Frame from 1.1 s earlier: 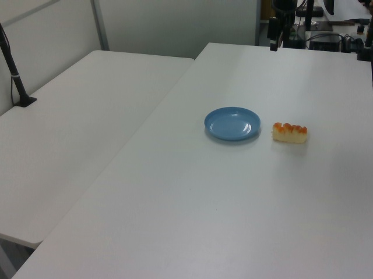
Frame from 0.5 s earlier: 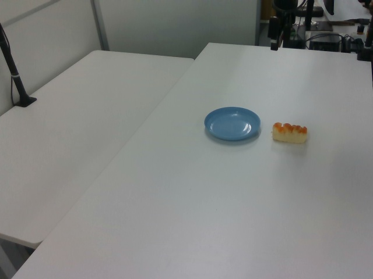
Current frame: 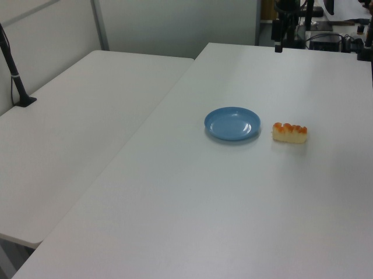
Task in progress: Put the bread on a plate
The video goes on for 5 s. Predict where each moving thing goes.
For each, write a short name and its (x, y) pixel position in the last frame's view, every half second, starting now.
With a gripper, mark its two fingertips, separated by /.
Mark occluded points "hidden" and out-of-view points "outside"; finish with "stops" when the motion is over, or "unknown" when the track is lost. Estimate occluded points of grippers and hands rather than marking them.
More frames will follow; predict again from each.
golden bread roll: (290, 133) (290, 133) (290, 133) (290, 133) (290, 134) (289, 134) (288, 134) (288, 134) (288, 134) (287, 133) (276, 123)
gripper: (290, 43)/(279, 53) (293, 54)/(283, 65) (291, 87)/(283, 99) (293, 101)/(286, 115) (298, 116)/(293, 130) (296, 117)/(291, 132) (295, 113)/(289, 127) (293, 114)/(286, 126) (293, 123)/(288, 136) (294, 132)/(290, 143) (282, 126)/(280, 131)

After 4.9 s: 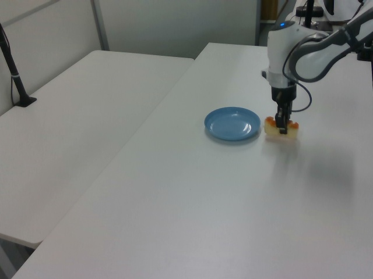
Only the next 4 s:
golden bread roll: (282, 128) (255, 103) (239, 110) (234, 118) stops
gripper: (286, 131)/(285, 136) (259, 105)/(257, 109) (237, 111)/(235, 113) (240, 116)/(233, 125) (243, 96)/(233, 108) (263, 57)/(252, 68) (271, 42)/(260, 52) (284, 29)/(271, 38) (284, 27)/(271, 36)

